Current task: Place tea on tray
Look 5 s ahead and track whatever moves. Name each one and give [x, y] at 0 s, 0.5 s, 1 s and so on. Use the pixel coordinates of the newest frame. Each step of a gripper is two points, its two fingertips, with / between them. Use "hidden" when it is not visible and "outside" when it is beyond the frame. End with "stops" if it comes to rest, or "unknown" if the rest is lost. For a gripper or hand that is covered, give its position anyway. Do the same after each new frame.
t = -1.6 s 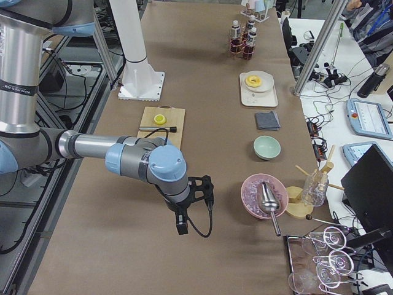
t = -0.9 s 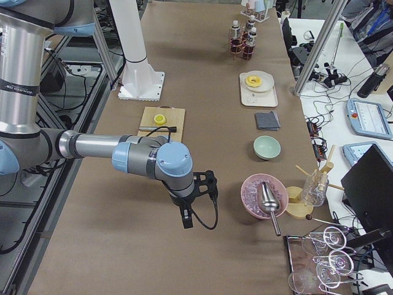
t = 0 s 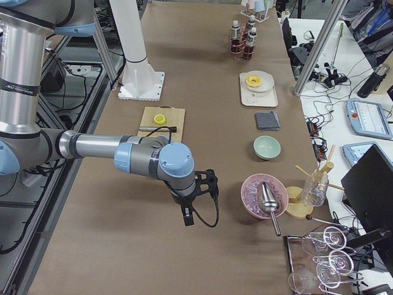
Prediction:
tea bottle with white cap: [235, 37] [235, 37] [235, 37] [235, 37] [235, 37] [235, 37] [235, 37] [235, 37] [236, 37] [235, 35] [233, 24]
robot's left gripper: outside outside outside outside [224, 4]/[222, 8] [230, 16]/[230, 21] [233, 25]/[232, 30] [234, 25]/[233, 30] [234, 25]/[234, 29] [236, 23]/[235, 25] [236, 6]/[236, 8]

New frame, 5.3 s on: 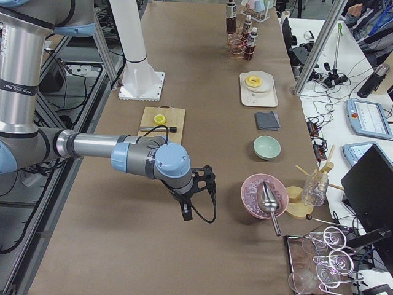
tea bottle with white cap: [231, 17] [221, 37] [210, 57] [203, 71] [202, 72] stops
robot's left gripper: [230, 3]/[230, 5] [217, 24]/[217, 26] [205, 48]/[204, 50] [201, 59]/[200, 62] [200, 60]/[200, 63] [199, 61]/[199, 64] [199, 61]/[198, 64] [199, 57]/[197, 64] [202, 48]/[200, 55] [212, 36]/[211, 41] [219, 18]/[218, 24]
robot's right gripper: [185, 191]/[189, 214] [185, 191]/[189, 214] [185, 190]/[189, 214] [186, 190]/[190, 213] [186, 190]/[190, 213] [186, 190]/[189, 214] [186, 189]/[189, 212] [192, 182]/[196, 206] [212, 148]/[215, 170] [222, 132]/[223, 153] [226, 116]/[227, 134]

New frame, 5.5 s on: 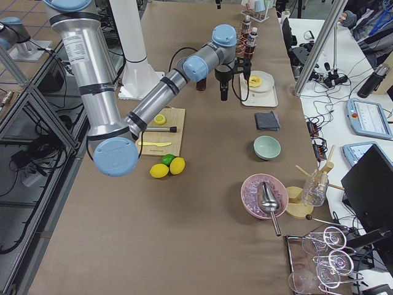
tea bottle with white cap: [201, 75] [201, 75] [201, 75] [201, 75] [201, 75] [202, 74] [212, 74] [234, 79] [256, 84] [263, 86] [263, 87]
robot's left gripper: [220, 5]/[218, 12] [219, 1]/[218, 8] outside/[220, 3] outside stops
robot's right gripper: [224, 84]/[224, 100] [217, 64]/[217, 77] [205, 52]/[204, 63] [202, 55]/[201, 64] [201, 57]/[200, 66] [200, 61]/[200, 64] [208, 56]/[208, 60] [237, 54]/[237, 58] [261, 67]/[262, 70] [266, 74]/[266, 77] [264, 74]/[265, 79]

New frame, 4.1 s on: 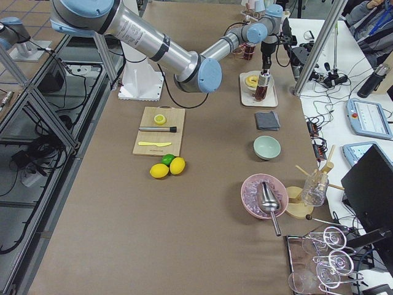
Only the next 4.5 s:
robot's right gripper: [264, 70]/[265, 73] [265, 74]/[266, 78] [264, 72]/[266, 78] [263, 67]/[265, 78] [253, 82]/[257, 95] [244, 127]/[252, 142] [229, 163]/[237, 183] [221, 172]/[228, 193] [217, 175]/[223, 198] [217, 178]/[222, 200]

